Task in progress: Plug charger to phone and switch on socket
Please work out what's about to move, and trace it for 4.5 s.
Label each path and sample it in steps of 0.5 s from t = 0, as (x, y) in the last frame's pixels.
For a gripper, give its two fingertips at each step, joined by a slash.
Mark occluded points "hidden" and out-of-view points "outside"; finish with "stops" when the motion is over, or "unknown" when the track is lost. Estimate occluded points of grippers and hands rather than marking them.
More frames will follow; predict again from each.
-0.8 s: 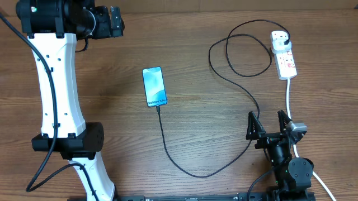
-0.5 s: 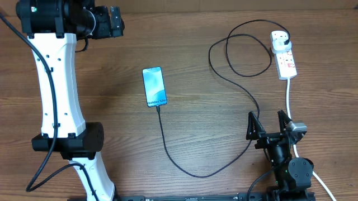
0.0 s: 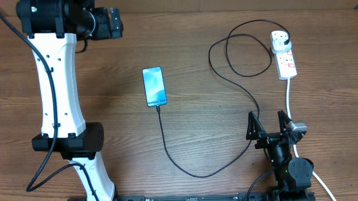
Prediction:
robot's left gripper: (85, 35)/(118, 30) (91, 47)/(122, 43) (96, 68)/(126, 68) (95, 102)/(126, 105) (95, 114)/(126, 117) stops

